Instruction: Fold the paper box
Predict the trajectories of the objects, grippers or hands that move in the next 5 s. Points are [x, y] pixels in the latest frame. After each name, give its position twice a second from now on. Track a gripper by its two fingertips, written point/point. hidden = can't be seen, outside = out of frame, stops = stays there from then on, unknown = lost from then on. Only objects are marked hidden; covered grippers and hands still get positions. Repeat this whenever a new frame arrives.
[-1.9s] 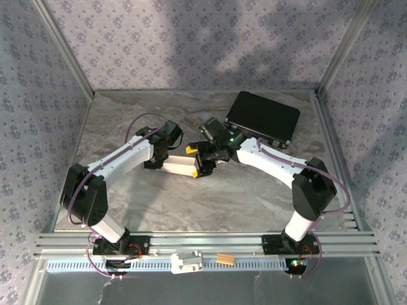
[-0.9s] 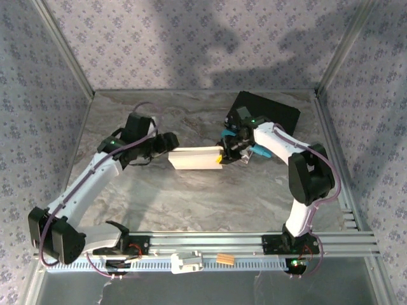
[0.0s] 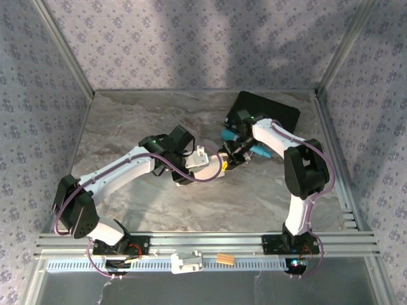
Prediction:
paper box: [199, 170] [199, 172] [196, 174] [191, 177] [189, 178] [189, 178] [188, 177] [187, 177] [186, 176] [183, 177] [181, 177]
robot's left gripper: [188, 166]/[192, 178] [184, 170]/[186, 179] [184, 172]/[185, 177] [175, 178]/[176, 184] [173, 179]/[175, 185] [172, 178]/[174, 186] [172, 178]/[174, 185] [171, 175]/[174, 183] [169, 174]/[173, 182] [170, 167]/[178, 177] [170, 162]/[181, 172]
robot's right gripper: [218, 164]/[221, 169] [219, 167]/[222, 172] [222, 154]/[232, 165] [224, 156]/[234, 152] [215, 165]/[220, 159] [216, 166]/[218, 163] [215, 164]/[215, 164] [212, 162]/[213, 162] [210, 162]/[211, 161] [209, 162]/[210, 162] [207, 163]/[207, 163]

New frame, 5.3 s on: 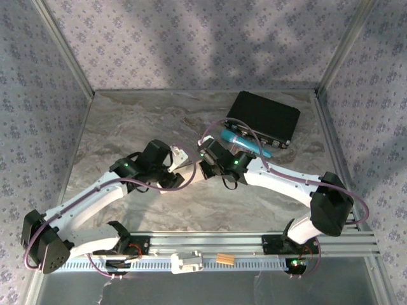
paper box: [182, 177] [182, 177] [183, 176] [185, 175] [185, 174] [186, 174] [186, 174] [191, 172] [197, 170] [202, 169] [203, 170]
robot's left gripper: [171, 166]/[181, 178] [171, 168]/[177, 176] [172, 169]/[177, 176] [173, 168]/[178, 175] [174, 168]/[179, 174] [174, 168]/[179, 174] [175, 167]/[180, 174] [180, 166]/[184, 173] [191, 162]/[195, 169] [195, 161]/[199, 168] [195, 161]/[199, 168]
robot's right gripper: [207, 163]/[207, 163] [206, 161]/[206, 161] [206, 161]/[206, 160] [207, 164]/[215, 163] [214, 152]/[225, 159] [206, 155]/[213, 165] [207, 157]/[211, 162] [212, 152]/[220, 166] [210, 155]/[218, 170] [214, 160]/[221, 172] [215, 160]/[220, 170]

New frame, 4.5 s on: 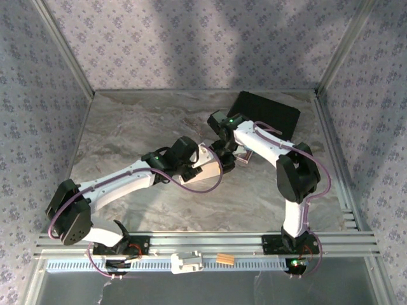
robot's left gripper: [195, 161]/[199, 168] [195, 161]/[200, 169] [181, 157]/[193, 172] [159, 162]/[174, 174] [161, 163]/[174, 172] [174, 166]/[182, 174] [173, 168]/[179, 173] [175, 170]/[179, 173] [171, 171]/[176, 174] [174, 168]/[178, 171] [177, 170]/[178, 170]

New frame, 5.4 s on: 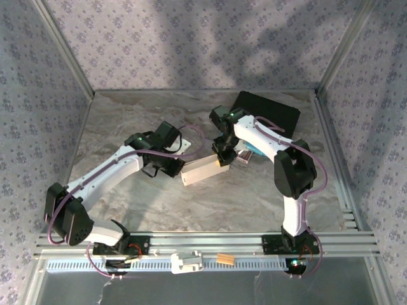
robot's left gripper: [178, 170]/[178, 170] [179, 169]/[180, 169] [181, 168]/[181, 168] [181, 167]/[182, 167] [182, 165]/[183, 165] [182, 166]/[183, 166] [182, 167]/[182, 166] [181, 167]/[182, 167] [182, 171]/[183, 171] [185, 168]/[186, 168] [187, 167]/[187, 167]
robot's right gripper: [218, 159]/[220, 164] [217, 159]/[220, 164] [218, 158]/[220, 164] [218, 158]/[220, 163] [218, 158]/[220, 163] [218, 158]/[221, 163] [218, 158]/[220, 163] [218, 158]/[220, 163] [217, 156]/[220, 163] [209, 141]/[219, 156] [215, 149]/[224, 163]

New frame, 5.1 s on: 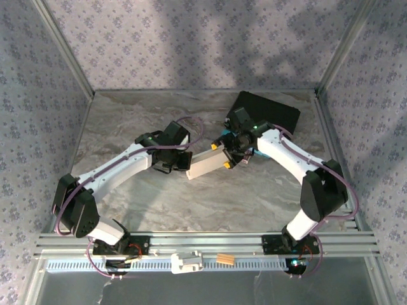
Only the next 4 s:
paper box: [209, 162] [210, 162] [210, 162] [209, 162] [209, 162] [210, 161] [211, 163] [212, 174] [213, 178]
robot's left gripper: [187, 167]/[187, 167] [179, 168]/[191, 168] [174, 167]/[191, 161] [177, 162]/[185, 155] [180, 167]/[187, 161] [180, 167]/[187, 162] [181, 166]/[187, 162] [174, 189]/[183, 185] [117, 158]/[139, 145]
robot's right gripper: [215, 150]/[224, 163] [216, 152]/[222, 160] [216, 152]/[221, 160] [215, 153]/[220, 161] [215, 152]/[221, 161] [232, 147]/[238, 155] [233, 150]/[238, 157] [244, 183]/[250, 192] [276, 151]/[298, 161]

